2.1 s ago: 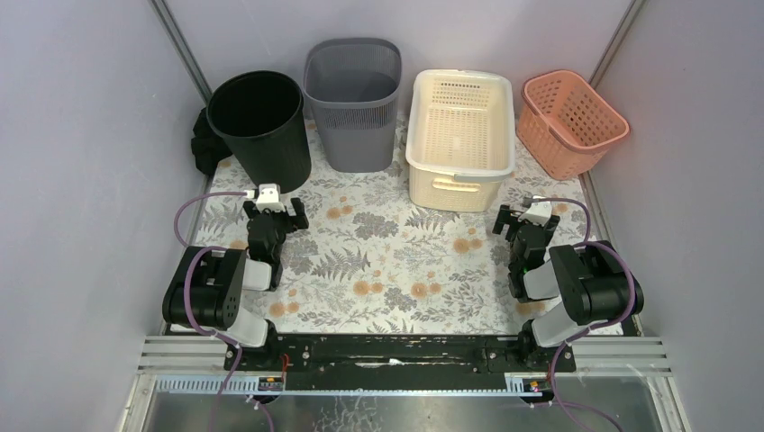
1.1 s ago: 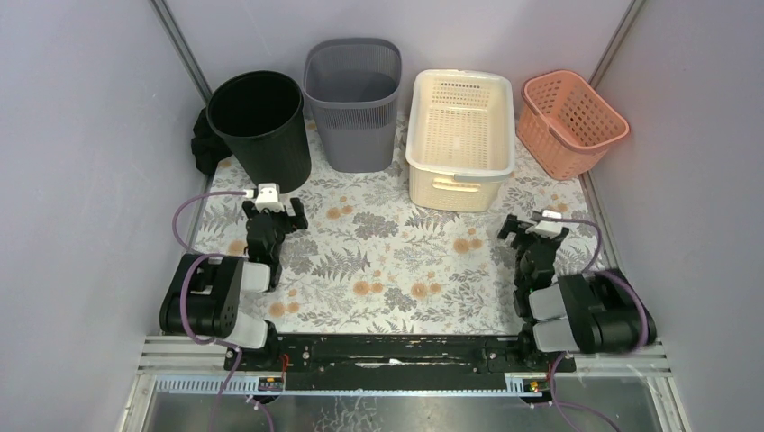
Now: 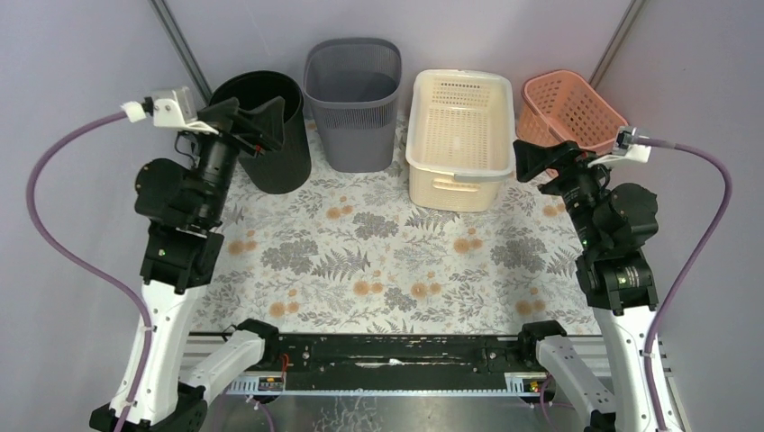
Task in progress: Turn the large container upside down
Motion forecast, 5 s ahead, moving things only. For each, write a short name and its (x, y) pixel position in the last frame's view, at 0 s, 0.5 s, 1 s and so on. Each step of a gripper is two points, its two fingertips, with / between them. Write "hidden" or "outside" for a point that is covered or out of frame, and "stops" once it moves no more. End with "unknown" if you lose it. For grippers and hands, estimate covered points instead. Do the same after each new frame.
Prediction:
robot's left gripper: (240, 99)/(282, 97) (238, 74)/(279, 67) (294, 121)/(329, 116) (307, 146)/(337, 142) (301, 150)/(331, 145) (304, 151)/(333, 145) (304, 154)/(334, 147) (305, 156)/(334, 150) (309, 160)/(338, 154) stops
robot's right gripper: (516, 140)/(549, 147) (474, 89)/(497, 103) (450, 125)/(471, 139) (450, 153)/(474, 166) (449, 167)/(466, 171) (436, 142)/(460, 150) (416, 146)/(439, 148) (466, 106)/(488, 111) (508, 117)/(522, 122) (505, 127)/(510, 128) (506, 103)/(538, 115)

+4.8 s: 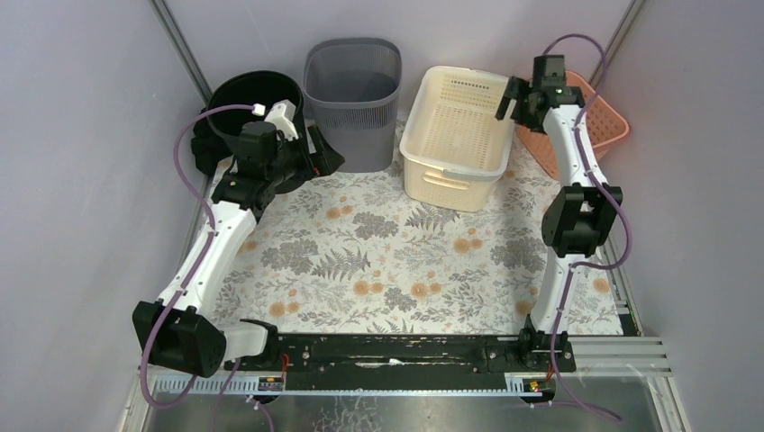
white perforated basket: (458, 123) (458, 123) (475, 128) (484, 133) (491, 134) (492, 132) (483, 118) (444, 119) (405, 183) (358, 216) (351, 241)
large cream container: (457, 140) (457, 140) (474, 143) (484, 148) (491, 150) stops
robot's left gripper: (313, 163)/(341, 157) (314, 164)/(342, 158) (315, 165)/(343, 159) (315, 169)/(343, 163) (312, 177)/(341, 171) (309, 180)/(337, 174) (307, 182)/(336, 176) (302, 178)/(332, 172) (285, 187)/(314, 182) (280, 201)/(309, 196) (278, 203)/(307, 198)
robot's right gripper: (500, 118)/(531, 129) (457, 101)/(487, 110) (472, 145)/(501, 155) (482, 132)/(514, 139) (426, 131)/(455, 129) (443, 138)/(445, 138) (454, 106)/(457, 106) (469, 64)/(472, 64) (419, 140)/(421, 141) (374, 179)/(376, 180) (377, 204)/(379, 205)

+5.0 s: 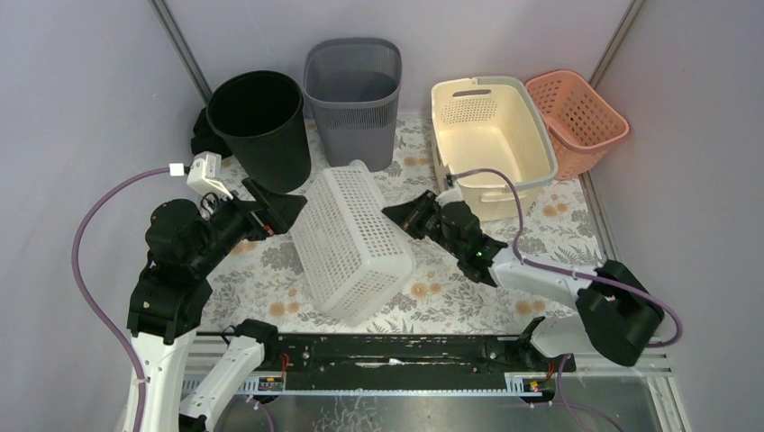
white perforated basket: (351, 242) (362, 267) (366, 277) (362, 277) (346, 257) (316, 251) (319, 252) (290, 253) (257, 255) (236, 255) (236, 255)
robot's left gripper: (278, 203)/(307, 198) (288, 208)/(316, 201) (304, 242)/(330, 236) (316, 264)/(341, 255) (326, 233)/(348, 220) (311, 213)/(335, 198) (307, 209)/(332, 194) (302, 198)/(327, 186) (302, 201)/(327, 189) (297, 182)/(323, 172) (303, 185)/(332, 177)
robot's right gripper: (384, 209)/(386, 210) (411, 243)/(423, 251) (419, 254)/(436, 259) (398, 275)/(413, 275) (374, 262)/(386, 263) (345, 254)/(360, 255) (365, 232)/(377, 236) (304, 242)/(316, 246) (271, 232)/(283, 236) (330, 169)/(349, 166) (413, 152)/(434, 147)

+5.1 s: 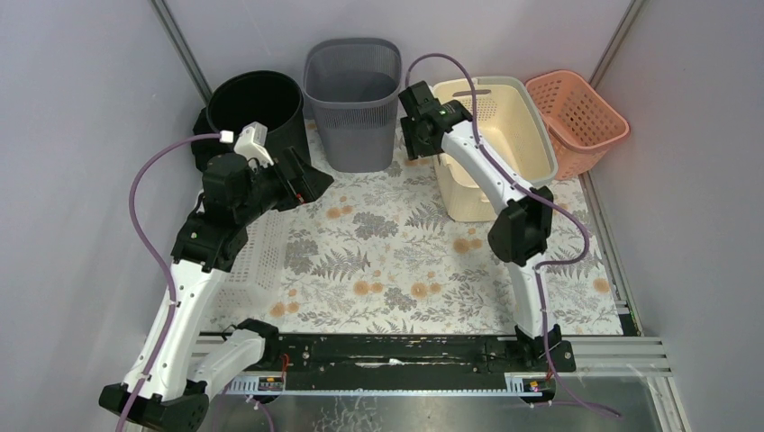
large cream container: (492, 149) (492, 149) (492, 160) (492, 202) (478, 212) (423, 205) (412, 202) (388, 206) (358, 201) (380, 208) (383, 218)
robot's left gripper: (303, 185)/(331, 177) (311, 199)/(338, 191) (307, 203)/(335, 197) (309, 211)/(336, 205) (312, 217)/(339, 209) (304, 195)/(332, 188) (306, 206)/(334, 199) (299, 197)/(328, 188) (294, 191)/(323, 182) (307, 204)/(334, 195) (319, 211)/(345, 202)
robot's right gripper: (417, 155)/(438, 150) (431, 162)/(451, 157) (442, 164)/(445, 163) (445, 230)/(447, 230) (428, 233)/(431, 232) (409, 208)/(412, 208) (415, 194)/(416, 196) (400, 183)/(400, 185) (372, 176)/(370, 178) (420, 201)/(419, 203) (435, 236)/(435, 245)

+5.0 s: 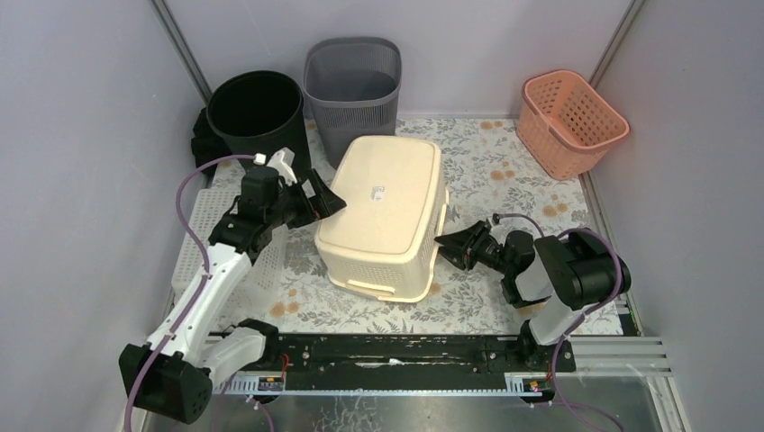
large cream container: (383, 218) (384, 223) (431, 221) (524, 215) (590, 233) (594, 238) stops
salmon perforated basket: (569, 123) (569, 123) (569, 123) (569, 123) (568, 121) (568, 121) (568, 121) (568, 120) (567, 120) (558, 127) (495, 127)
robot's left gripper: (319, 212)/(345, 202) (325, 212)/(350, 202) (376, 220)/(402, 214) (470, 212)/(496, 207) (532, 219)/(553, 211) (510, 251)/(531, 241) (451, 248)/(479, 248) (413, 250)/(443, 254) (404, 254)/(434, 259) (398, 252)/(429, 255) (388, 243)/(419, 245)
robot's right gripper: (435, 237)/(435, 247) (448, 224)/(463, 236) (468, 208)/(489, 218) (485, 195)/(509, 205) (494, 191)/(522, 201) (487, 182)/(519, 192) (534, 117)/(564, 134) (544, 103)/(571, 117) (532, 126)/(553, 136) (525, 120)/(529, 121) (473, 115)/(476, 116)

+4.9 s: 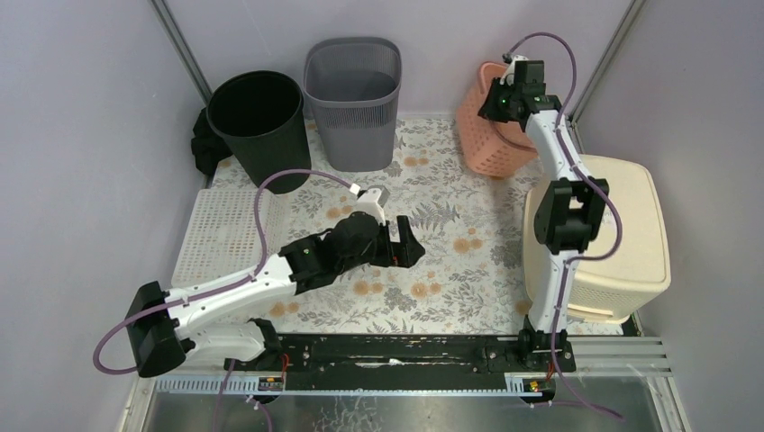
salmon perforated basket: (501, 121) (452, 173) (404, 213) (358, 232) (339, 241) (355, 239) (374, 242) (404, 248) (391, 243) (347, 235) (339, 240)
robot's left gripper: (392, 245)/(422, 248) (359, 233)/(389, 231) (320, 236)/(348, 232) (297, 242)/(325, 235) (294, 247)/(323, 238) (318, 248)/(351, 242) (338, 239)/(371, 235) (373, 229)/(405, 227) (356, 218)/(388, 214) (293, 208)/(324, 200) (291, 217)/(325, 209)
robot's right gripper: (481, 113)/(485, 114) (471, 148)/(474, 149) (392, 210)/(394, 211) (354, 224)/(355, 226) (352, 220)/(351, 222) (373, 221)/(372, 225) (383, 230)/(389, 240) (414, 245)/(432, 253) (402, 244)/(404, 244) (351, 226)/(351, 228) (345, 233)/(345, 235)

